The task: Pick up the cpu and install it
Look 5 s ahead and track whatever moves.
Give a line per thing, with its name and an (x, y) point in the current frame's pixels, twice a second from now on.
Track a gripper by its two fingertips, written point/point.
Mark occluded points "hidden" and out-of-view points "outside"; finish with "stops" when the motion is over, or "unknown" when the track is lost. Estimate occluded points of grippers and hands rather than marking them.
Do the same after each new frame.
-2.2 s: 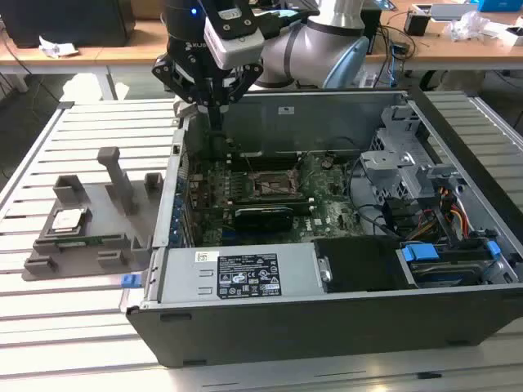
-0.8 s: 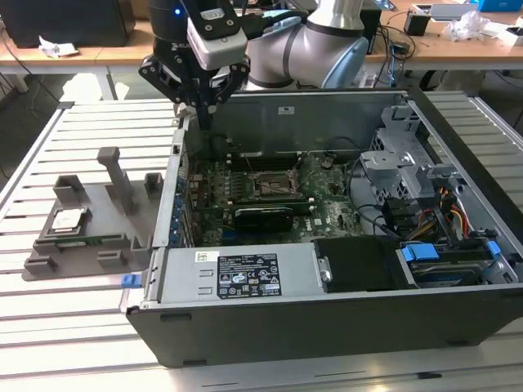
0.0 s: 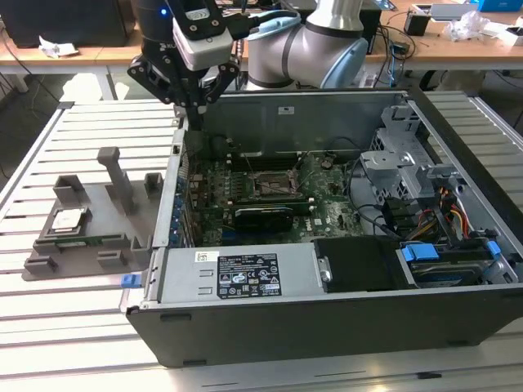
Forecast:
gripper: (202, 128)/(201, 128) (198, 128)/(198, 128) (195, 128)/(195, 128) (186, 128)/(186, 128) (179, 128)/(178, 128) (173, 128)/(172, 128) (169, 128)/(168, 128) (164, 128)/(164, 128) (161, 128)/(160, 128) (156, 128)/(155, 128) (152, 129)/(151, 129)

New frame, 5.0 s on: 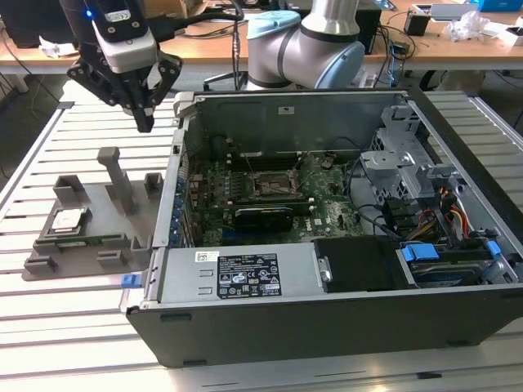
gripper: (152, 129)/(151, 129) (148, 129)/(147, 129) (145, 129)/(144, 129) (139, 129)/(138, 129) (135, 129)/(134, 129) (130, 129)/(130, 129) (126, 129)/(125, 129) (122, 129)/(122, 129) (120, 129)/(119, 129) (116, 129)/(116, 129) (115, 129)/(115, 129)

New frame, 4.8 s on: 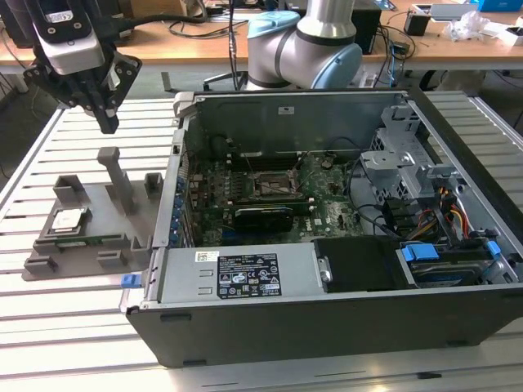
gripper: (115, 129)/(115, 129) (115, 129)/(115, 129) (115, 129)/(115, 129) (108, 129)/(107, 129) (104, 130)/(104, 130) (102, 130)/(101, 130) (101, 130)/(100, 130) (97, 130)/(97, 130) (92, 130)/(92, 130) (88, 130)/(87, 130) (85, 130)/(84, 130)

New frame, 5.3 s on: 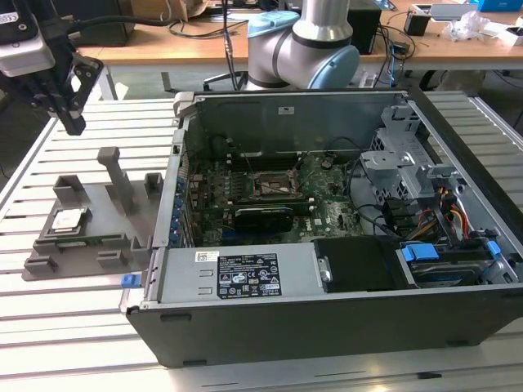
gripper: (81, 130)/(81, 130) (75, 130)/(74, 130) (69, 130)/(69, 130) (65, 131)/(64, 131) (61, 131)/(60, 131) (56, 131)/(56, 131) (53, 131)/(52, 131) (49, 131)/(49, 131) (46, 131)/(45, 131) (41, 131)/(41, 131) (38, 131)/(38, 131)

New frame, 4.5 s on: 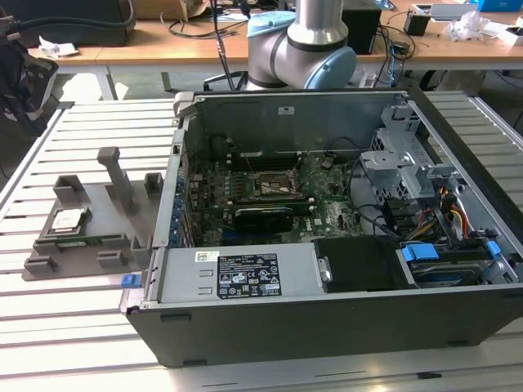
gripper: (41, 131)/(41, 131) (38, 131)/(38, 131) (32, 131)/(31, 131) (27, 131)/(27, 131) (23, 131)/(23, 131) (19, 131)/(19, 131) (15, 132)/(14, 132) (11, 132)/(10, 132) (7, 132)/(7, 132) (5, 132)/(4, 132) (3, 132)/(2, 132)

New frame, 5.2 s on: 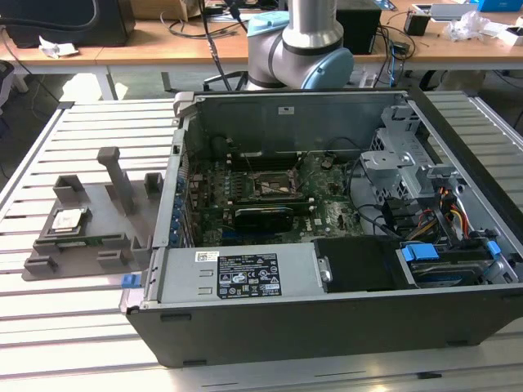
gripper: (2, 132)/(2, 132) (2, 132)/(2, 132) (2, 132)/(1, 132) (2, 132)/(1, 132) (2, 132)/(1, 132) (9, 132)/outside (19, 130)/outside (21, 129)/outside (24, 136)/outside (27, 140)/outside (29, 143)/outside

